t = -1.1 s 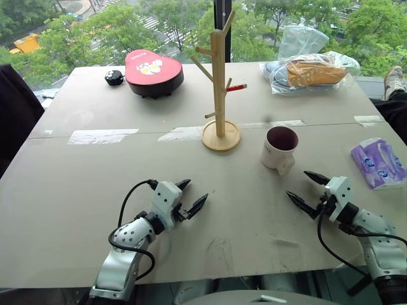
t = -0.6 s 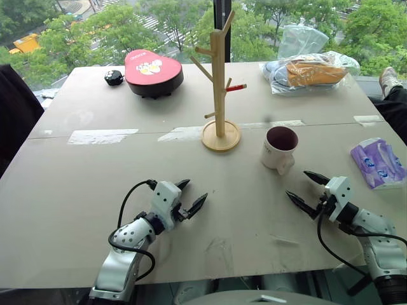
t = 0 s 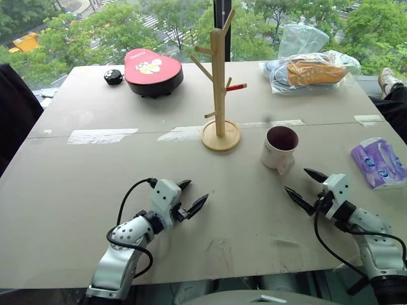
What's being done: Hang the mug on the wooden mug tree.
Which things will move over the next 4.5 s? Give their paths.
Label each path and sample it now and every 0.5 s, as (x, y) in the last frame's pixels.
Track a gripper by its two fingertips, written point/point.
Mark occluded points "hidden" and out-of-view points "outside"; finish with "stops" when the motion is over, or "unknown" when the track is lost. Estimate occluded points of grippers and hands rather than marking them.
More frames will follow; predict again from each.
pale pink mug: (280, 149) (280, 144) (279, 144) (280, 144) (281, 149) (282, 148) (277, 122) (250, 106) (244, 110) (237, 114)
left gripper: (191, 180)/(209, 194) (208, 166)/(223, 184) (214, 163)/(228, 182) (214, 164)/(228, 184) (212, 165)/(226, 184) (207, 158)/(224, 177) (195, 127)/(219, 144) (183, 114)/(212, 131) (186, 132)/(212, 147) (188, 150)/(211, 163)
right gripper: (284, 186)/(304, 168) (280, 167)/(305, 157) (276, 165)/(302, 157) (277, 160)/(303, 154) (287, 160)/(302, 155) (296, 151)/(301, 145) (291, 105)/(292, 99) (260, 83)/(262, 75) (274, 92)/(282, 77) (288, 101)/(302, 79)

